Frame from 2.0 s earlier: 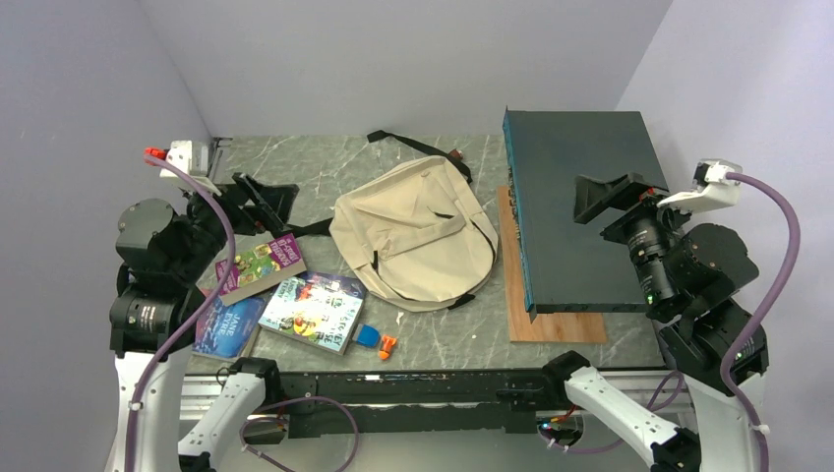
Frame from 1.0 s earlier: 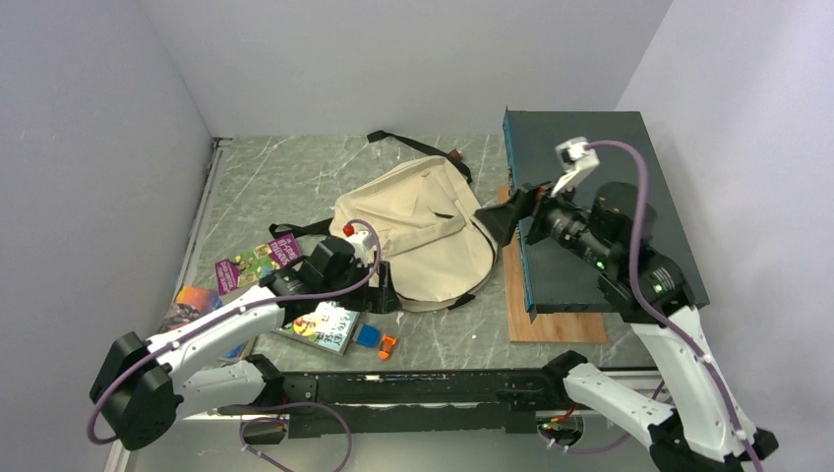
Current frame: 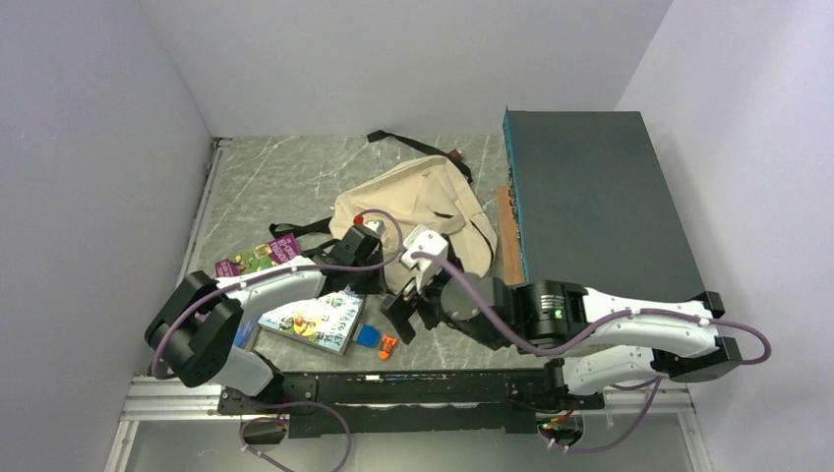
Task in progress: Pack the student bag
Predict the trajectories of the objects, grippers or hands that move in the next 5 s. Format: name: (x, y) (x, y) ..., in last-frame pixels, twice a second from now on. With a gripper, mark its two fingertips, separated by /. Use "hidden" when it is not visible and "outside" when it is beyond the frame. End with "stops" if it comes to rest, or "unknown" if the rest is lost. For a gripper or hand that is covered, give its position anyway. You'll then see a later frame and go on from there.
robot's left gripper: (382, 289)/(386, 289) (367, 287)/(367, 287) (317, 276)/(351, 269) (257, 267)/(296, 254) (256, 271)/(296, 261) (260, 271)/(299, 262) (289, 279)/(324, 271) (339, 297)/(366, 291) (365, 280)/(365, 280) (354, 246)/(354, 246) (356, 248)/(356, 248)
robot's right gripper: (381, 305)/(416, 265) (372, 328)/(400, 291) (358, 321)/(391, 295) (345, 284)/(380, 277) (347, 274)/(377, 271) (354, 278)/(381, 274) (344, 296)/(379, 286) (361, 300)/(396, 283) (367, 300)/(402, 280) (358, 301)/(395, 271) (367, 288)/(397, 260)

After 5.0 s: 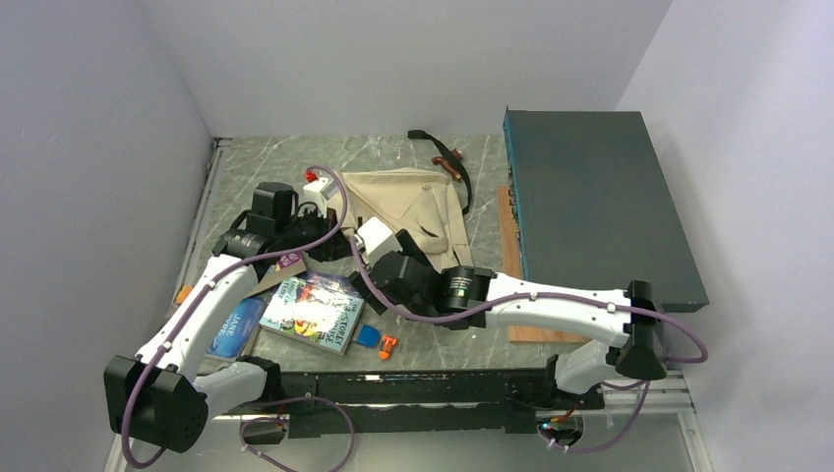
robot's left gripper: (357, 251)/(357, 251) (361, 253)/(361, 253) (337, 249)/(360, 243) (322, 265)/(342, 242) (335, 271)/(349, 251) (351, 226)/(351, 225) (359, 222)/(359, 222) stops
robot's right gripper: (370, 286)/(399, 259) (375, 280)/(386, 271) (376, 275)/(377, 274) (378, 280)/(378, 279) (378, 285)/(378, 285) (348, 295)/(368, 280) (351, 245)/(381, 233) (373, 233)/(395, 228) (372, 242)/(389, 237) (370, 238)/(381, 234) (378, 246)/(382, 244)

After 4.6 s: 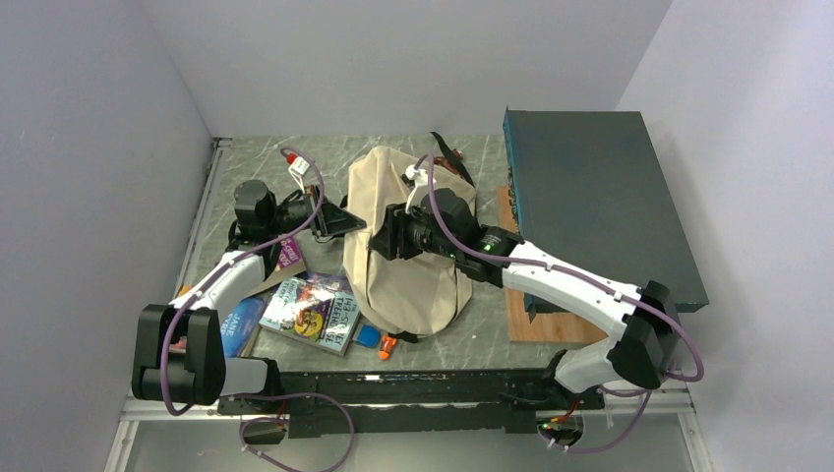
robot's left gripper: (365, 224)/(365, 224) (365, 224)/(365, 224) (367, 224)/(367, 224) (367, 225)/(367, 225) (367, 225)/(367, 225) (368, 216)/(368, 216) (362, 216)/(362, 216) (342, 240)/(357, 230) (333, 284)/(355, 263) (353, 291)/(367, 274) (365, 271)/(365, 271)
robot's right gripper: (370, 242)/(385, 238) (379, 245)/(380, 245) (376, 252)/(376, 252) (372, 260)/(379, 256) (374, 259)/(374, 259) (369, 283)/(370, 282) (397, 328)/(397, 328) (388, 306)/(388, 305) stops

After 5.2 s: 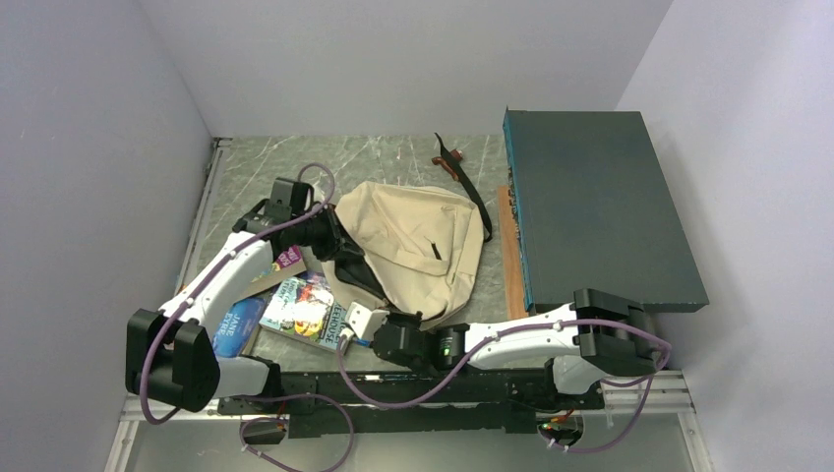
robot's left gripper: (362, 252)/(362, 252) (340, 240)/(340, 240) (331, 271)/(347, 257) (368, 306)/(389, 292) (385, 303)/(396, 296) (374, 267)/(374, 267) (366, 258)/(367, 258) (351, 293)/(378, 284) (288, 268)/(325, 259) (281, 283)/(319, 272) (336, 302)/(362, 293)
robot's right gripper: (389, 310)/(389, 310) (425, 318)/(425, 317) (423, 310)/(423, 310) (417, 311)/(418, 310) (419, 311)/(419, 311) (430, 305)/(430, 304) (454, 291)/(454, 291) (436, 306)/(450, 289) (380, 316)/(398, 293) (400, 303)/(403, 300) (421, 283)/(421, 283)

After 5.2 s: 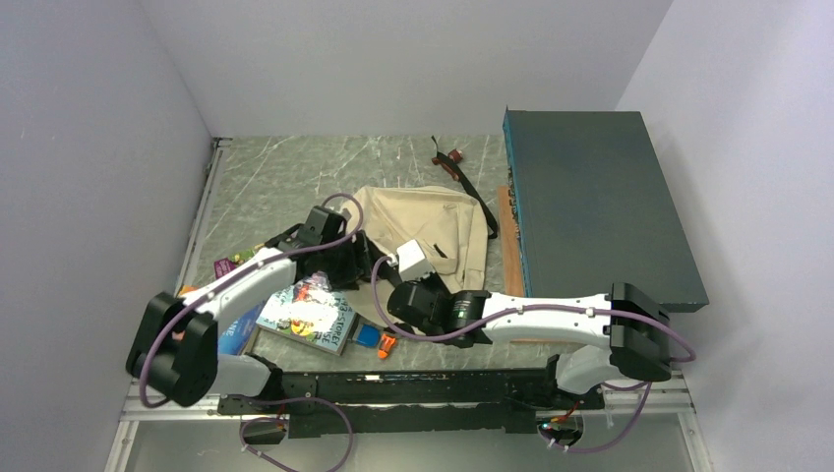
purple Treehouse book: (261, 269) (261, 269) (261, 269) (261, 269) (262, 267) (263, 265) (272, 233) (291, 201) (337, 218) (359, 217) (412, 190)
robot's left gripper: (358, 286)/(382, 277) (367, 273)/(395, 265) (284, 274)/(317, 256) (277, 250)/(316, 250) (273, 260)/(306, 271) (280, 263)/(291, 268) (281, 231)/(287, 232) (287, 209)/(294, 208) (336, 227)/(341, 224) (323, 219)/(353, 205) (327, 235)/(341, 241)
robot's right gripper: (427, 281)/(428, 281) (438, 265)/(439, 265) (439, 262)/(440, 262) (440, 266)/(440, 265) (440, 267)/(441, 267) (438, 268)/(439, 268) (435, 271)/(436, 270) (382, 285)/(418, 261) (329, 252)/(371, 231) (357, 252)/(366, 247) (419, 202)/(425, 201)

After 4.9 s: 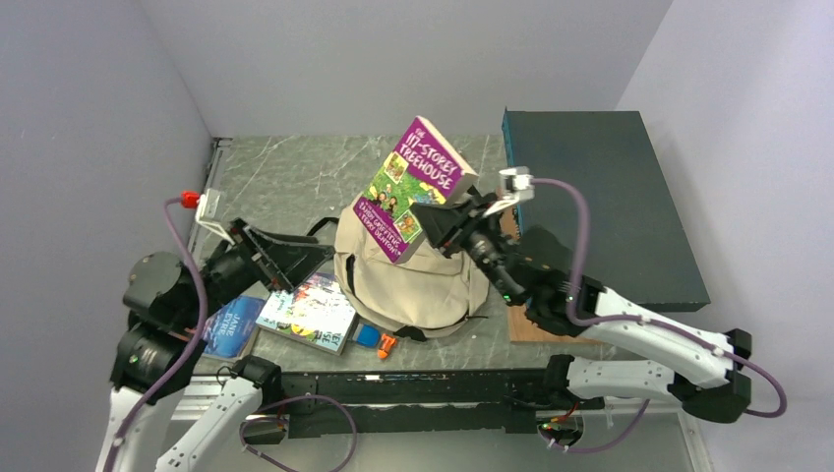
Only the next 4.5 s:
purple Treehouse book: (414, 190) (389, 188) (376, 192) (274, 205) (235, 226) (248, 232) (257, 242) (275, 259) (321, 294) (347, 278)
robot's left gripper: (317, 237)/(334, 243) (360, 226)/(355, 236) (354, 228)/(354, 230) (222, 242)/(229, 238) (239, 257)/(247, 253) (250, 261)/(258, 258) (258, 267)/(266, 263) (269, 280)/(276, 277) (321, 308)/(326, 303) (345, 289)/(349, 283)
robot's right gripper: (413, 203)/(421, 202) (399, 201)/(402, 200) (393, 204)/(400, 204) (369, 303)/(401, 273) (390, 334)/(406, 304) (395, 330)/(409, 304) (405, 310)/(408, 306) (405, 277)/(406, 276) (407, 228)/(407, 228) (403, 222)/(404, 222)

